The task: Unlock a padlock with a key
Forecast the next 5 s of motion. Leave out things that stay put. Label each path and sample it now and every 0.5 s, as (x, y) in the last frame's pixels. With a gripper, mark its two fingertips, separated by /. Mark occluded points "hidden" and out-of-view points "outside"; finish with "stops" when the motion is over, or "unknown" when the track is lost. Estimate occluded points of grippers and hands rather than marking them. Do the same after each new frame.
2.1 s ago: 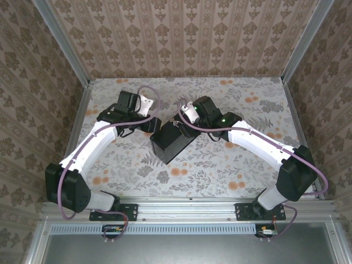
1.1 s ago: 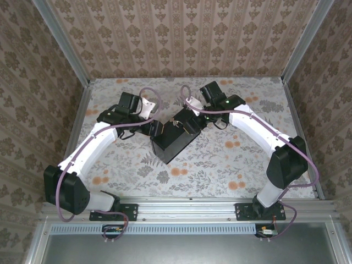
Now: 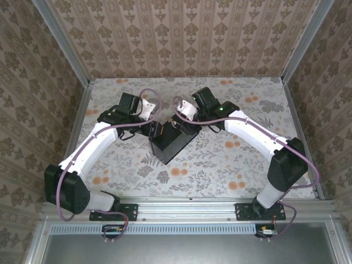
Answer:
black tin box with painted lid: (174, 135) (179, 133) (183, 131) (190, 128) (193, 128) (193, 128) (193, 127) (192, 127) (191, 124) stops
small black padlock: (180, 126) (184, 124) (190, 121) (197, 118) (200, 118) (200, 118) (200, 118) (199, 118) stops
small keys on a ring: (188, 131) (192, 130) (196, 129) (202, 125) (205, 126) (204, 126) (204, 125) (204, 125) (202, 123) stops
robot's left gripper: (155, 128)/(162, 129) (157, 130)/(164, 131) (168, 126)/(173, 126) (175, 122)/(180, 122) (178, 122)/(183, 122) stops
robot's right gripper: (181, 128)/(185, 121) (182, 125)/(186, 122) (191, 123)/(195, 121) (196, 119)/(201, 118) (200, 120)/(205, 119) (199, 120)/(208, 119) (200, 123)/(208, 122) (201, 119)/(204, 119) (200, 115)/(202, 115) (196, 115)/(200, 114) (198, 114)/(198, 114)

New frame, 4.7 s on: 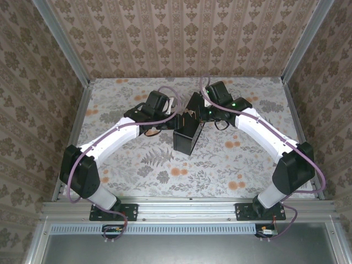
robot's right gripper: (197, 115)/(198, 115) (198, 115)/(198, 115) (200, 116)/(200, 116) (202, 118)/(202, 118) (202, 122)/(203, 122) (194, 115)/(197, 117) (197, 119)/(198, 119) (198, 120)/(198, 120) (198, 118)/(199, 118) (194, 119)/(199, 121) (199, 119)/(200, 119)

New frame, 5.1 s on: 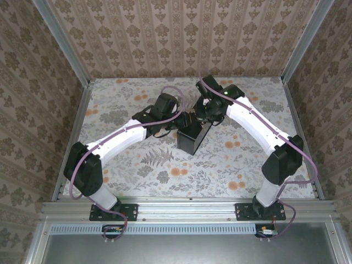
black tin box with painted lid: (196, 123) (196, 125) (194, 123) (196, 119) (200, 120) (199, 119) (198, 119) (198, 119) (180, 117) (175, 118) (183, 123)
small black padlock: (201, 115) (200, 117) (199, 115) (199, 112) (197, 105) (230, 101) (234, 136) (229, 139) stops
small keys on a ring: (203, 123) (201, 126) (199, 123) (200, 118) (197, 111) (232, 106) (237, 144) (228, 146) stops
robot's left gripper: (184, 121)/(190, 119) (185, 121)/(190, 119) (183, 119)/(188, 117) (185, 118)/(190, 116) (192, 123)/(196, 121) (188, 121)/(193, 119) (186, 120)/(192, 118) (186, 118)/(191, 116) (174, 112)/(179, 110) (179, 116)/(184, 114) (168, 112)/(175, 110)
robot's right gripper: (199, 118)/(201, 119) (198, 122)/(199, 123) (194, 117)/(195, 118) (196, 113)/(197, 114) (192, 102)/(193, 103) (228, 98)/(229, 99) (234, 130)/(239, 134) (217, 125)/(217, 126) (189, 126)/(189, 126) (191, 132)/(194, 133) (205, 129)/(211, 130)

